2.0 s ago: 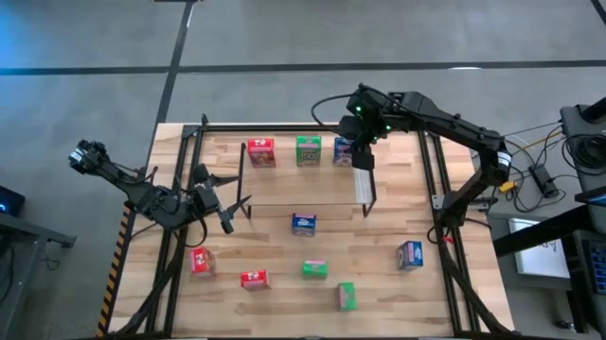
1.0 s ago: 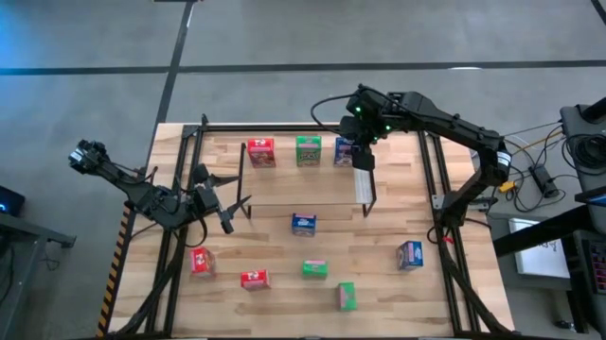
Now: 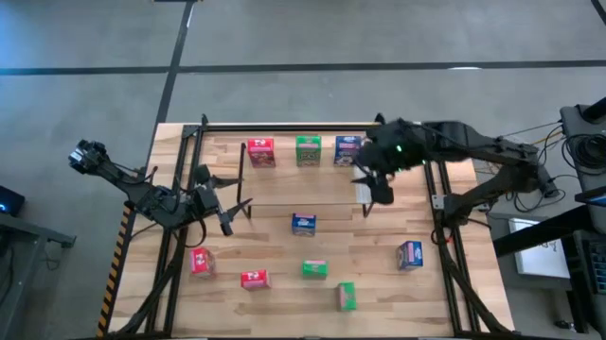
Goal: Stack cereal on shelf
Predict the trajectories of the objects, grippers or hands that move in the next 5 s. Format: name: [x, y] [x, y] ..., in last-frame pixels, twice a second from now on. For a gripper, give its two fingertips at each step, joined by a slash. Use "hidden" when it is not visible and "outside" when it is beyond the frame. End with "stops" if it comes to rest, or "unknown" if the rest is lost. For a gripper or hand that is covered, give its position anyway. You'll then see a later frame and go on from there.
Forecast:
robot's left gripper: [244, 180]/[252, 198] [251, 186]/[258, 203] [257, 189]/[264, 207] [271, 205]/[277, 224] [271, 238]/[273, 257] [258, 261]/[261, 279] [256, 263]/[261, 285] [253, 269]/[256, 290] [253, 268]/[256, 286] stops
robot's right gripper: [351, 181]/[350, 166] [344, 214]/[342, 198] [347, 221]/[344, 206] [358, 225]/[354, 210] [365, 223]/[361, 207] stops

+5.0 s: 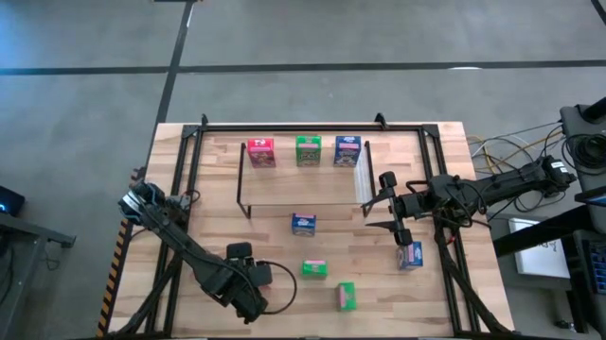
pink cereal box: hidden hidden [274, 236] hidden [262, 182] [261, 179] [262, 177] [262, 175] stops
robot's left gripper: [253, 271]/[255, 283] [255, 265]/[256, 278] [273, 226]/[272, 240] [281, 188]/[279, 201] [260, 171]/[259, 183] [259, 169]/[259, 181] [261, 164]/[261, 176] stops

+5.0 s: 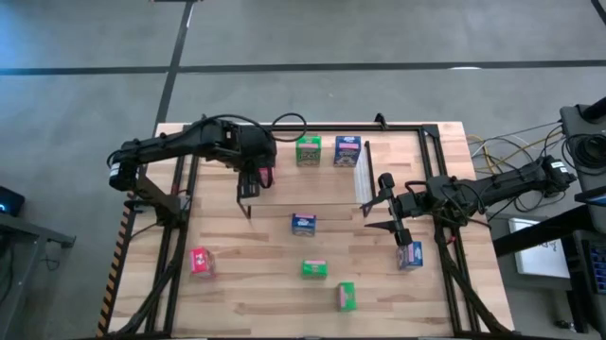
robot's left gripper: [258, 163]/[259, 175] [259, 162]/[260, 175] [257, 158]/[259, 176] [262, 168]/[263, 188] [274, 217]/[269, 238] [275, 225]/[271, 244] [262, 208]/[261, 229] [265, 210]/[265, 230] [262, 191]/[268, 210] stops
robot's right gripper: [364, 224]/[360, 209] [364, 224]/[360, 209] [364, 224]/[360, 209] [364, 224]/[359, 209] [364, 223]/[359, 208] [362, 220]/[358, 207] [351, 225]/[349, 214] [375, 231]/[384, 223] [397, 248]/[409, 242] [407, 257]/[424, 251] [406, 260]/[421, 254]

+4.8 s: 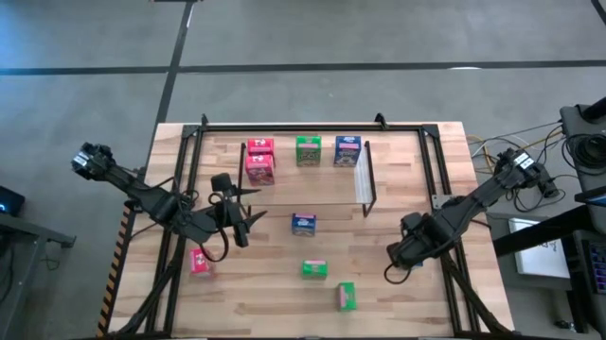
blue cereal box: hidden hidden hidden hidden [376, 258] [357, 242] [346, 211] [347, 176] [345, 174] stops
robot's right gripper: [408, 258]/[424, 252] [407, 260]/[419, 255] [407, 260]/[417, 256] [402, 265]/[412, 260] [381, 257]/[388, 250] [359, 241]/[364, 232] [346, 212]/[350, 201] [345, 181]/[347, 170] [343, 182]/[345, 169] [344, 180]/[346, 164] [345, 177]/[348, 161]

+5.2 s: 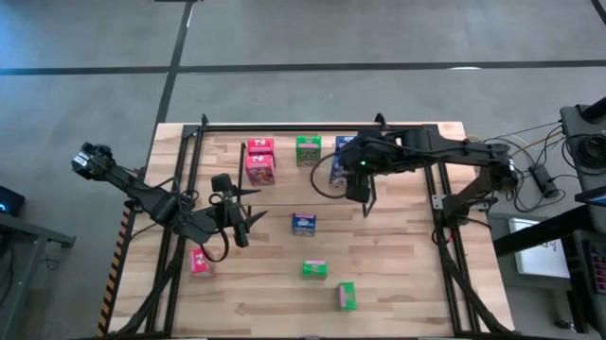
robot's right gripper: [342, 174]/[346, 159] [321, 164]/[322, 160] [322, 162]/[322, 162] [327, 163]/[327, 163] [327, 165]/[327, 165] [345, 183]/[345, 183] [356, 177]/[356, 177] [356, 175]/[356, 175] [353, 194]/[353, 194] [351, 201]/[351, 200] [349, 194]/[349, 194]

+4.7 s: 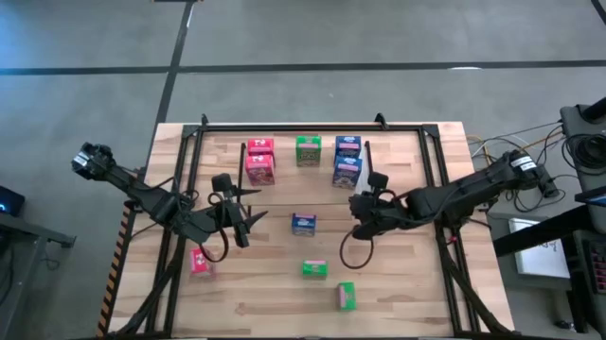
robot's left gripper: [262, 191]/[267, 210] [262, 191]/[267, 210] [262, 191]/[267, 210] [262, 191]/[267, 210] [269, 199]/[274, 219] [290, 224]/[292, 244] [305, 244]/[304, 265] [315, 257]/[315, 280] [313, 260]/[313, 283] [310, 255]/[312, 277] [310, 260]/[311, 276]
robot's right gripper: [348, 199]/[348, 199] [349, 191]/[349, 191] [350, 187]/[350, 187] [345, 191]/[345, 191] [344, 210]/[344, 210] [353, 216]/[353, 216] [369, 216]/[369, 216] [384, 211]/[384, 211] stops

